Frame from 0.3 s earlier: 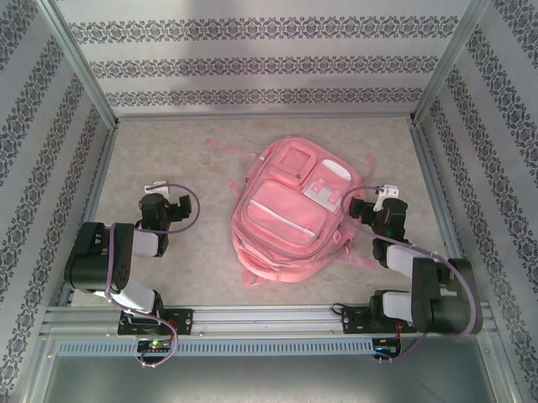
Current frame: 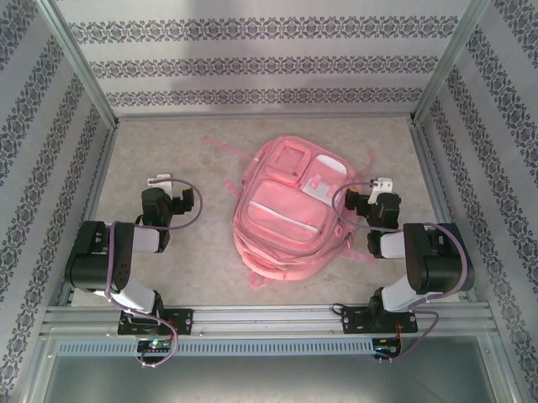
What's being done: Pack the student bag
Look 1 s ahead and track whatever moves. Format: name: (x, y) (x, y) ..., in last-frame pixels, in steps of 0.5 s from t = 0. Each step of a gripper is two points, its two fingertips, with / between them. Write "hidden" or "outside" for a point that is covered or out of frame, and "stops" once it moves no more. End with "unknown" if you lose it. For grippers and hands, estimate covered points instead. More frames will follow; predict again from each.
robot's right gripper: (353, 189)/(381, 192) (348, 181)/(377, 182) (348, 181)/(377, 182)

